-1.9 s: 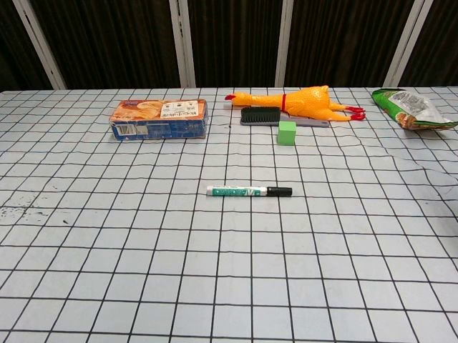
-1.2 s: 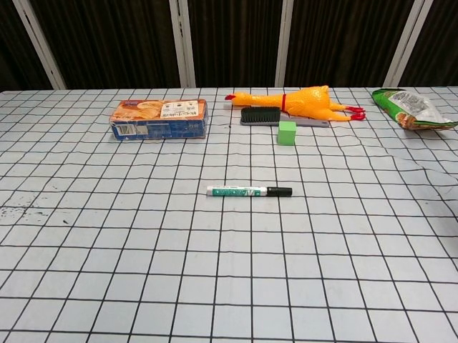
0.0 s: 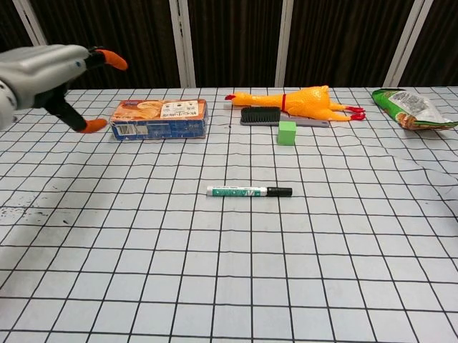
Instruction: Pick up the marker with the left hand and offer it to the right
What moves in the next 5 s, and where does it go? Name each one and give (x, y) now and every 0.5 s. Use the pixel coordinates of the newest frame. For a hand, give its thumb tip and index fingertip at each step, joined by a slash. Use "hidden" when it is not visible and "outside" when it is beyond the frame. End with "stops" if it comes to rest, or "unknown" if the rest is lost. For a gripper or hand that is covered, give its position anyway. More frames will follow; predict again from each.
left robot hand: (104, 123)/(126, 68) (189, 154)/(200, 125) (232, 164)/(239, 138) (231, 185)/(238, 162) (232, 195)/(239, 174) (230, 198)/(236, 180) (234, 200)/(239, 185) (235, 203)/(240, 187) (238, 204)/(242, 189) (241, 202)/(245, 190) (241, 197)/(246, 186)

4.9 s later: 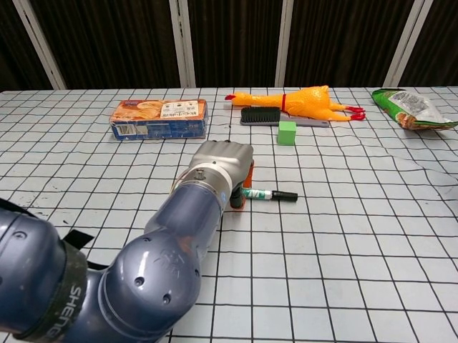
green and white marker: (248, 193) (242, 178) (240, 122) (258, 99) (271, 91) (281, 95) (283, 96) (280, 94) (280, 95) (280, 95) (283, 97)
black marker cap: (285, 197) (280, 182) (283, 123) (306, 100) (322, 92) (332, 95) stops
left robot hand: (243, 200)/(247, 189) (236, 186)/(240, 173) (235, 130)/(239, 116) (252, 107)/(257, 92) (266, 100)/(271, 85) (277, 104)/(280, 89) (278, 105)/(282, 89) (276, 103)/(279, 88) (275, 104)/(279, 89) stops
right robot hand: outside outside outside (411, 101)/(399, 44) (382, 99)/(371, 55) (342, 100)/(333, 66) (330, 103)/(325, 73) (334, 106)/(334, 80) (334, 104)/(335, 85) (330, 104)/(334, 85) (330, 101)/(332, 86)

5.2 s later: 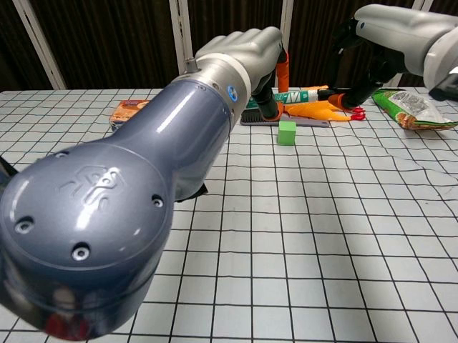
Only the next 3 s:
green and white marker: (286, 98) (281, 95) (260, 100) (218, 125) (184, 155) (184, 170) (184, 177)
black marker cap: (336, 94) (338, 94) (347, 103) (360, 131) (358, 166) (343, 187) (337, 195)
left robot hand: (280, 107)/(283, 91) (277, 104)/(280, 88) (256, 108)/(260, 93) (211, 132)/(216, 118) (164, 149)/(173, 126) (131, 131)/(149, 85) outside
right robot hand: (331, 99)/(331, 86) (331, 98)/(332, 87) (340, 106)/(341, 96) (354, 134)/(354, 125) (364, 160)/(364, 136) (378, 157)/(380, 97) outside

